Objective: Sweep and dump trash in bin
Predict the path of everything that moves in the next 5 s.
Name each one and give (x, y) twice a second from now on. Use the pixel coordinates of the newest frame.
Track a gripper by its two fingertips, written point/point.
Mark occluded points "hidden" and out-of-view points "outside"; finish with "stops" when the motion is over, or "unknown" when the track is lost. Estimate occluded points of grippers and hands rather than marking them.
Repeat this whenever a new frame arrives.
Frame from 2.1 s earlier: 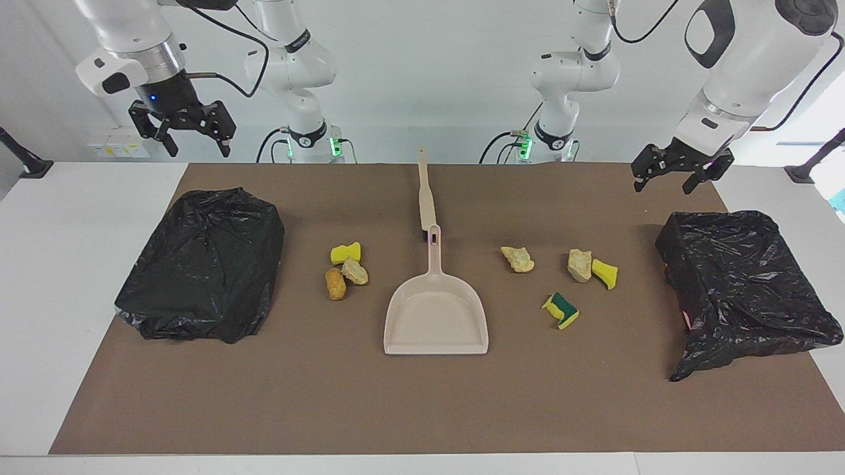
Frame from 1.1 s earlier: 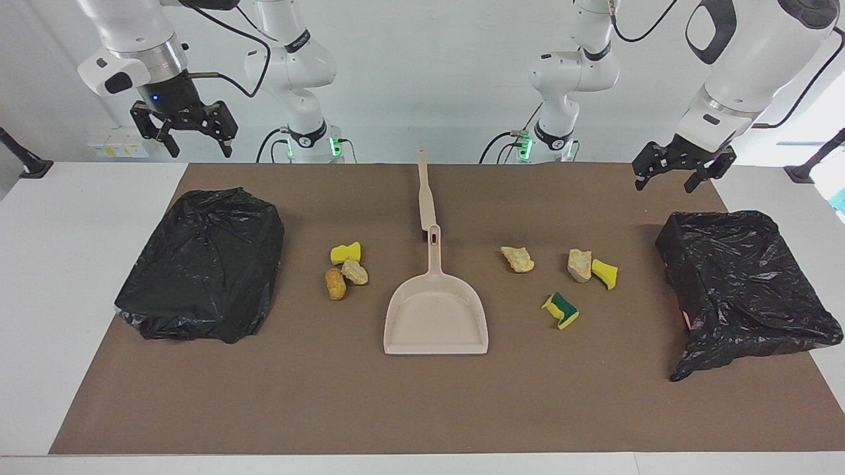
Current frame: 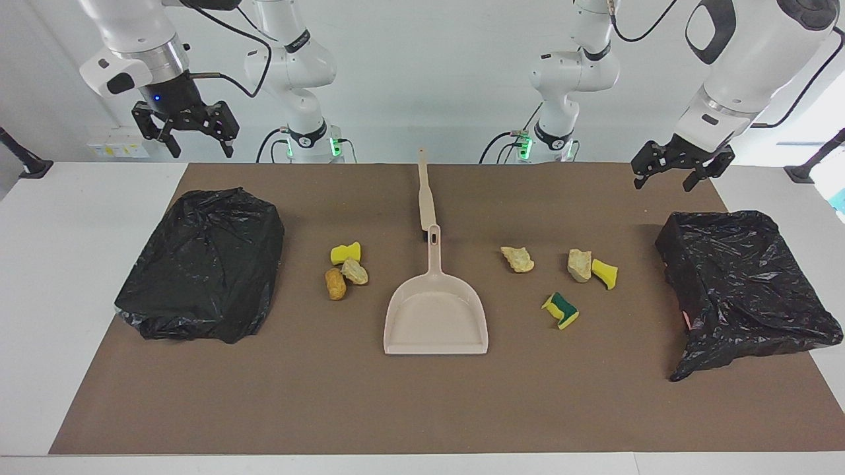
beige hand brush: (425, 198) (425, 198) (425, 198) (425, 198) (425, 198) (425, 198) (425, 198) (427, 200) (455, 208) (509, 222) (572, 231)
robot's left gripper: (640, 186)/(686, 187) (635, 184)/(680, 186) (600, 184)/(644, 189) (526, 180)/(566, 185) (466, 173)/(502, 178) (423, 169)/(456, 171) (406, 172)/(436, 174) (409, 177)/(429, 177) (434, 181)/(442, 180) (483, 194)/(492, 191) (547, 213)/(555, 208)
robot's right gripper: (180, 155)/(228, 155) (183, 155)/(231, 155) (184, 154)/(232, 154) (185, 155)/(233, 154) (184, 154)/(233, 154) (185, 154)/(233, 154) (186, 152)/(233, 152) (186, 151)/(233, 151) (186, 151)/(233, 151) (207, 155)/(253, 156) (289, 201)/(331, 204)

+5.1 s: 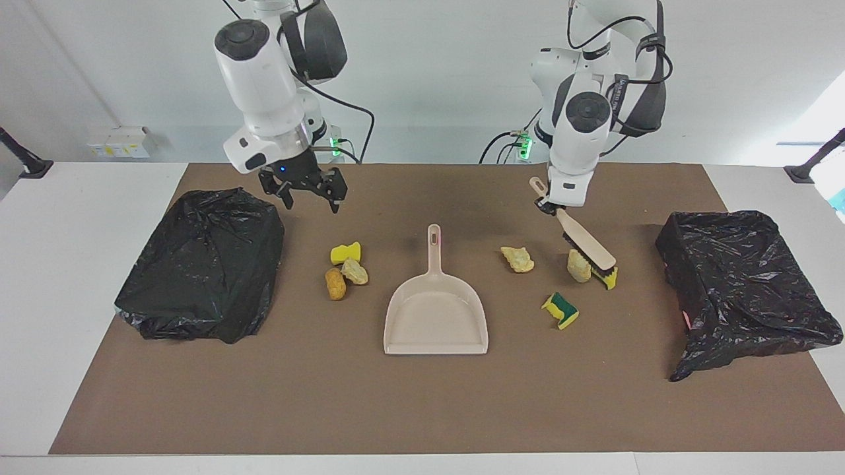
beige hand brush: (580, 232) (622, 240) (596, 241) (564, 239) (564, 240) (573, 263) (573, 261) (577, 233) (576, 224) (579, 219) (584, 211)
beige dustpan: (436, 306) (436, 306) (436, 306) (436, 306) (436, 308) (437, 303) (434, 288) (429, 269) (437, 265) (446, 260) (454, 253)
pale croissant piece: (518, 259) (518, 259) (518, 259) (509, 257) (500, 256) stops
striped croissant piece: (580, 265) (580, 265) (561, 259) (535, 256) (520, 256) stops
yellow sponge piece: (605, 273) (605, 273) (582, 269) (552, 265) (536, 263) stops
green and yellow sponge: (561, 310) (561, 310) (561, 310) (561, 310) (561, 310) (560, 310) (562, 294) (565, 267) (562, 265) (572, 267) (584, 265)
robot's left gripper: (555, 214)/(563, 209) (600, 218)/(609, 214) (595, 219)/(604, 216) (545, 213)/(554, 212) (548, 214)/(557, 213) (565, 233)/(575, 232) (557, 243)/(567, 243) (568, 208)/(578, 207) (566, 199)/(576, 198) (558, 193)/(567, 192) (574, 183)/(584, 181)
robot's right gripper: (295, 209)/(337, 213) (377, 251)/(416, 252) (407, 258)/(443, 256) (414, 252)/(449, 249) (423, 255)/(437, 253) (418, 258)/(430, 254) (365, 250)/(373, 241) (374, 248)/(378, 238) (384, 248)/(388, 239) (397, 243)/(400, 234) (401, 240)/(404, 231)

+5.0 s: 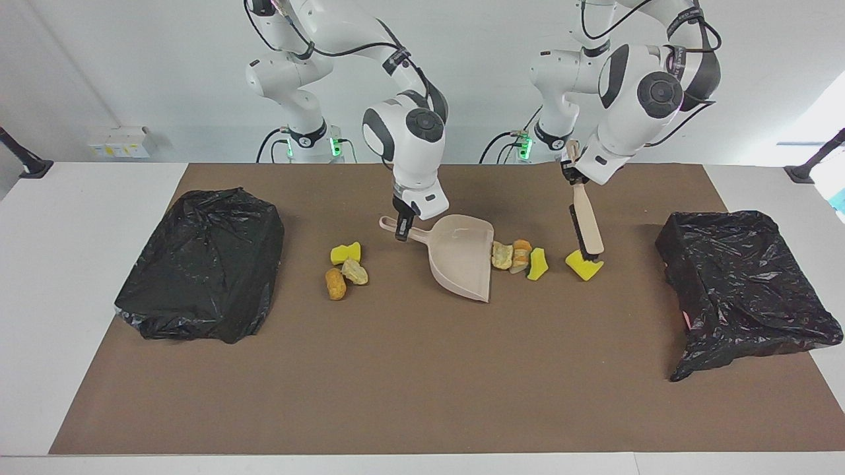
beige hand brush: (584, 211) (622, 223) (608, 233) (561, 235) (503, 227) (500, 230) (536, 242) (540, 244) (493, 225) (461, 211) (458, 210)
beige dustpan: (454, 253) (453, 253) (456, 251) (457, 251) (457, 251) (457, 251) (453, 255) (427, 256) (339, 242) (226, 223) (178, 216)
pale croissant piece: (500, 256) (500, 256) (500, 256) (491, 250) (469, 237) (459, 232) (457, 236) (436, 235) (356, 218) (249, 199) (204, 197)
striped croissant piece: (520, 256) (520, 256) (520, 256) (508, 255) (475, 251) (461, 248) (460, 251) (435, 251) (349, 234) (238, 217) (193, 214)
yellow sponge piece: (537, 264) (537, 264) (537, 264) (517, 269) (471, 269) (453, 265) (451, 269) (417, 270) (322, 255) (205, 236) (163, 232)
green and yellow sponge: (584, 265) (586, 261) (581, 262) (546, 267) (492, 266) (475, 264) (474, 269) (444, 271) (354, 256) (239, 238) (200, 236)
robot's left gripper: (574, 183)/(583, 181) (608, 196)/(617, 195) (595, 211)/(604, 209) (556, 213)/(565, 212) (489, 201)/(497, 201) (488, 205)/(497, 205) (528, 222)/(537, 221) (532, 223)/(540, 222) (477, 204)/(485, 202) (443, 186)/(451, 185) (449, 196)/(467, 194)
robot's right gripper: (402, 240)/(404, 231) (401, 241)/(404, 231) (405, 239)/(408, 230) (405, 239)/(408, 230) (405, 239)/(408, 230) (405, 239)/(408, 230) (405, 240)/(407, 230) (369, 238)/(374, 228) (274, 210)/(283, 201) (149, 191)/(160, 181) (93, 179)/(103, 169)

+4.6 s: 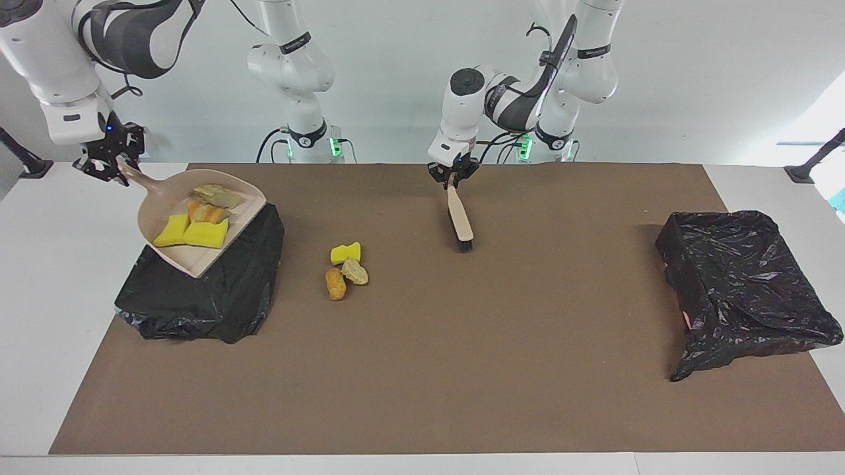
beige dustpan: (194, 218) (172, 215) (168, 213) (165, 205) (162, 195) (162, 191) (171, 194) (191, 182) (228, 177) (316, 227) (400, 286)
pale croissant piece: (218, 195) (199, 198) (231, 216) (248, 226) stops
striped croissant piece: (206, 212) (189, 215) (199, 218) (210, 221) (220, 225) stops
yellow sponge piece: (172, 231) (160, 232) (176, 235) (181, 231) (175, 222) (180, 218) (205, 228) (199, 230) stops
green and yellow sponge: (206, 234) (198, 238) (214, 240) (219, 244) stops
robot's left gripper: (444, 188)/(453, 187) (454, 202)/(478, 199) (494, 219)/(529, 216) (563, 217)/(600, 217) (620, 201)/(660, 202) (655, 195)/(698, 195) (651, 195)/(695, 195) stops
robot's right gripper: (126, 184)/(137, 174) (95, 182)/(104, 171) (98, 188)/(103, 176) (83, 180)/(88, 168) (90, 162)/(96, 149) (93, 158)/(99, 145) (110, 164)/(114, 151) (102, 141)/(108, 128) (168, 125)/(177, 115) (275, 170)/(288, 165) (376, 227)/(390, 225)

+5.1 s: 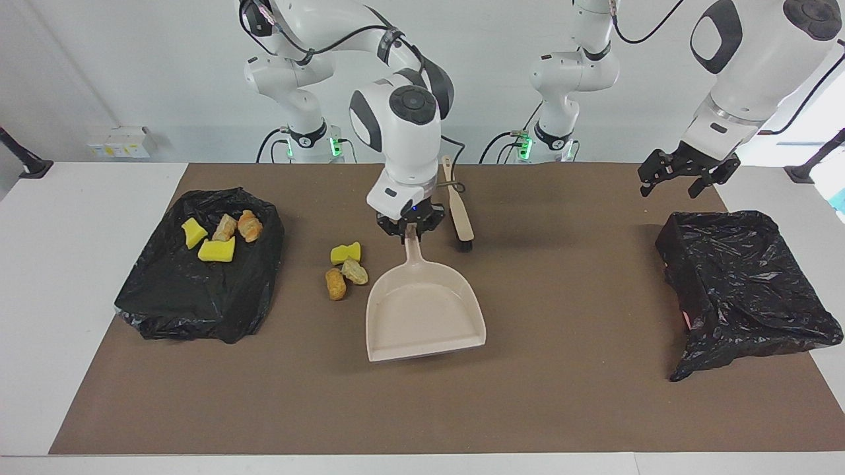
beige dustpan: (424, 302) (459, 327) (460, 332) (463, 334) (463, 334) (463, 334) (463, 334) (463, 334) (463, 334) (462, 334) (497, 336)
robot's left gripper: (647, 193)/(691, 194) (647, 193)/(692, 194) (646, 193)/(691, 194) (646, 193)/(691, 193) (642, 193)/(687, 194) (594, 216)/(638, 222) (527, 256)/(568, 261) (463, 274)/(502, 272) (432, 278)/(464, 275) (444, 281)/(457, 280) (477, 282)/(490, 282)
robot's right gripper: (401, 240)/(414, 239) (441, 270)/(453, 269) (443, 275)/(455, 274) (436, 278)/(462, 273) (415, 262)/(454, 254) (400, 183)/(438, 173) (409, 172)/(442, 161) (428, 180)/(459, 170) (431, 187)/(461, 179) (431, 188)/(461, 180) (439, 187)/(455, 183)

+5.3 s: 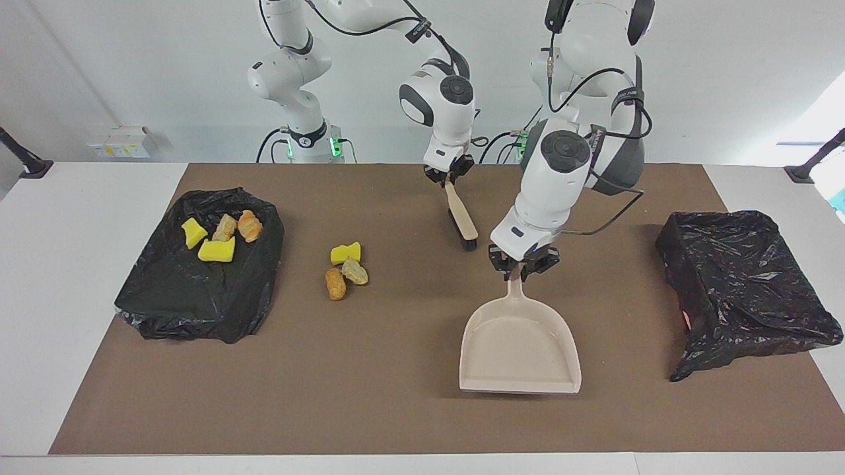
beige hand brush: (458, 208) (457, 206) (424, 194) (360, 223) (300, 256) (309, 255) (346, 249) (398, 241) (428, 232) (403, 201) (380, 177)
beige dustpan: (519, 338) (537, 318) (548, 305) (520, 281) (480, 269) (463, 264) (458, 257) (458, 257) (457, 257) (471, 266) (482, 273)
yellow sponge piece: (346, 252) (346, 252) (346, 252) (346, 252) (346, 252) (346, 252) (366, 247) (408, 236) (422, 237) (438, 245) (449, 251)
pale croissant piece: (355, 272) (355, 272) (355, 272) (355, 272) (355, 272) (355, 272) (381, 266) (428, 253) (445, 253) (458, 261) (467, 267)
golden bread nugget: (335, 284) (335, 284) (335, 284) (335, 284) (335, 284) (336, 284) (365, 278) (418, 268) (439, 276) (454, 286) (465, 293)
robot's left gripper: (506, 278)/(520, 279) (558, 259)/(572, 265) (589, 260)/(599, 271) (574, 257)/(580, 269) (528, 247)/(532, 258) (509, 240)/(513, 250) (503, 232)/(507, 242) (503, 232)/(507, 241) (501, 235)/(505, 245) (510, 241)/(514, 251) (543, 251)/(548, 262)
robot's right gripper: (443, 186)/(451, 184) (442, 182)/(450, 180) (414, 164)/(423, 164) (359, 190)/(370, 190) (299, 223)/(310, 223) (305, 223)/(315, 223) (342, 221)/(351, 221) (395, 215)/(404, 214) (429, 206)/(438, 204) (386, 156)/(396, 155) (388, 152)/(397, 152)

